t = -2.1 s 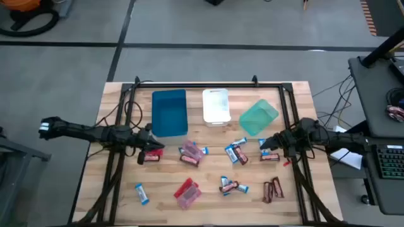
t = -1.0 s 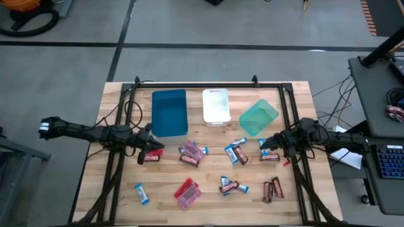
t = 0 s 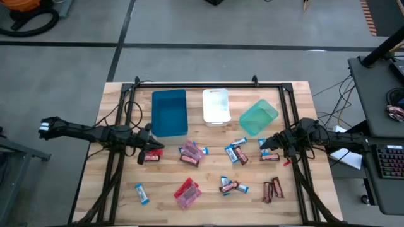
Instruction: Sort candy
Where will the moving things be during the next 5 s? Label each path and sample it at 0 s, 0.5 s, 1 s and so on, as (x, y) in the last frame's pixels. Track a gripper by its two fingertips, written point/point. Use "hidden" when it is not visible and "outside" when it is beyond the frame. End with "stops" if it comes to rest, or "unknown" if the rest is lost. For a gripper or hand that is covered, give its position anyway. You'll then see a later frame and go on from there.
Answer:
robot's left gripper: (164, 147)/(164, 147) (151, 131)/(151, 131) (148, 124)/(148, 124) (147, 124)/(147, 124) (148, 124)/(148, 124) (152, 126)/(152, 126) (155, 128)/(155, 128) (160, 130)/(160, 130) (160, 130)/(160, 130) (160, 130)/(160, 130) (160, 126)/(160, 126)
robot's right gripper: (259, 150)/(260, 149) (258, 147)/(259, 147) (259, 137)/(261, 135) (255, 138)/(257, 136) (259, 145)/(261, 142) (258, 111)/(261, 109) (256, 134)/(258, 132) (253, 137)/(256, 135) (264, 150)/(268, 147) (262, 149)/(269, 145) (261, 150)/(265, 147)

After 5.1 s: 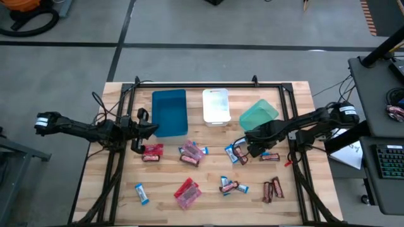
blue and white candy bar: (264, 149) (254, 147) (245, 146) (236, 142) (229, 133) (223, 123) (217, 115) stops
brown candy bar: (189, 160) (189, 160) (189, 160) (189, 160) (189, 160) (189, 160) (189, 160) (189, 160) (189, 160) (188, 156) (185, 145)
robot's left gripper: (160, 126)/(160, 126) (160, 126)/(160, 126) (160, 126)/(160, 126) (160, 126)/(160, 126) (159, 126)/(159, 126) (159, 126)/(159, 126) (164, 129)/(164, 129) (180, 150)/(180, 150) (185, 163)/(185, 166) (184, 157)/(183, 164) (183, 160)/(182, 161)
robot's right gripper: (261, 149)/(264, 147) (260, 147)/(261, 146) (256, 148)/(256, 148) (231, 143)/(231, 143) (225, 108)/(225, 108) (221, 108)/(223, 106) (222, 116)/(225, 111) (238, 144)/(239, 139) (244, 153)/(245, 148) (246, 162)/(247, 157) (246, 162)/(247, 156)

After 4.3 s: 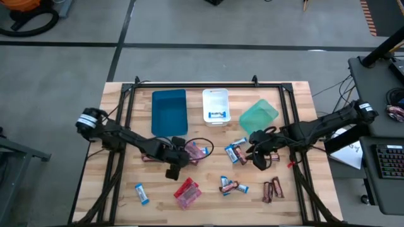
brown candy bar: (189, 160) (186, 149) (183, 138) (180, 126) (178, 111) (177, 102) (173, 97) hidden hidden hidden (167, 103)
robot's left gripper: (185, 157)/(183, 164) (184, 159)/(183, 163) (182, 158)/(181, 159) (175, 120)/(175, 122) (172, 106)/(173, 107) (172, 104)/(172, 106) (168, 97)/(168, 99) (164, 98)/(165, 101) (159, 100)/(161, 105) (172, 107)/(174, 111) (184, 119)/(185, 125)
robot's right gripper: (245, 159)/(246, 154) (246, 162)/(247, 157) (245, 161)/(246, 156) (242, 148)/(244, 143) (240, 145)/(243, 140) (240, 145)/(243, 140) (239, 144)/(242, 139) (237, 146)/(240, 141) (235, 155)/(237, 149) (245, 155)/(249, 151) (245, 160)/(250, 156)

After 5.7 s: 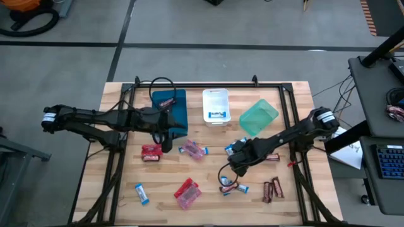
brown candy bar: hidden hidden hidden hidden (230, 139) (224, 136) (222, 136) (220, 135) (218, 133) (193, 114) (173, 102)
robot's left gripper: (187, 128)/(187, 134) (191, 131)/(191, 136) (195, 133)/(195, 138) (195, 134)/(195, 139) (203, 139)/(202, 144) (214, 138)/(214, 143) (215, 130)/(216, 135) (215, 130)/(216, 133) (215, 131)/(215, 131) (192, 109)/(192, 109) (169, 99)/(169, 99)
robot's right gripper: (242, 162)/(248, 155) (241, 161)/(247, 154) (244, 159)/(247, 155) (246, 158)/(247, 156) (239, 150)/(240, 148) (224, 139)/(225, 137) (221, 139)/(222, 137) (221, 139)/(222, 137) (220, 140)/(223, 135) stops

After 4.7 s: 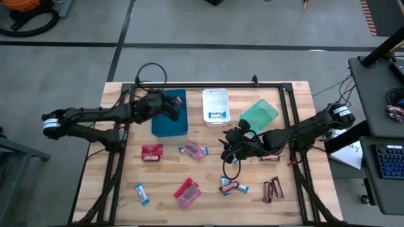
brown candy bar: (177, 102) (170, 102) (169, 104) (168, 106) (167, 109) stops
robot's left gripper: (175, 99)/(175, 99) (169, 100)/(169, 100) (169, 103)/(169, 103) (168, 103)/(170, 104) (165, 105)/(169, 106) (160, 104)/(165, 106) (174, 106)/(177, 110) (182, 127)/(183, 132) stops
robot's right gripper: (219, 139)/(223, 133) (219, 139)/(223, 133) (219, 139)/(223, 133) (219, 139)/(223, 133) (219, 139)/(223, 133) (219, 140)/(223, 133) (223, 149)/(225, 143) (230, 153)/(234, 148) (233, 155)/(238, 150) (231, 160)/(236, 153) (232, 158)/(235, 154)

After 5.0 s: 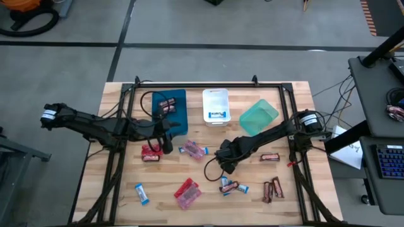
blue and white candy bar: hidden hidden (227, 135) (221, 106) (217, 106) stops
robot's left gripper: (182, 125)/(183, 130) (182, 119)/(184, 125) (181, 108)/(183, 113) (179, 104)/(181, 109) (179, 117)/(180, 122) (181, 128)/(181, 133) (181, 131)/(181, 137) (183, 141)/(183, 147) (191, 148)/(190, 154) stops
robot's right gripper: (232, 158)/(235, 154) (234, 158)/(234, 158) (231, 133)/(231, 133) (223, 105)/(223, 105) (218, 105)/(218, 105) (217, 105)/(217, 100) (224, 113)/(225, 106) (228, 136)/(228, 129) (233, 149)/(234, 142) stops

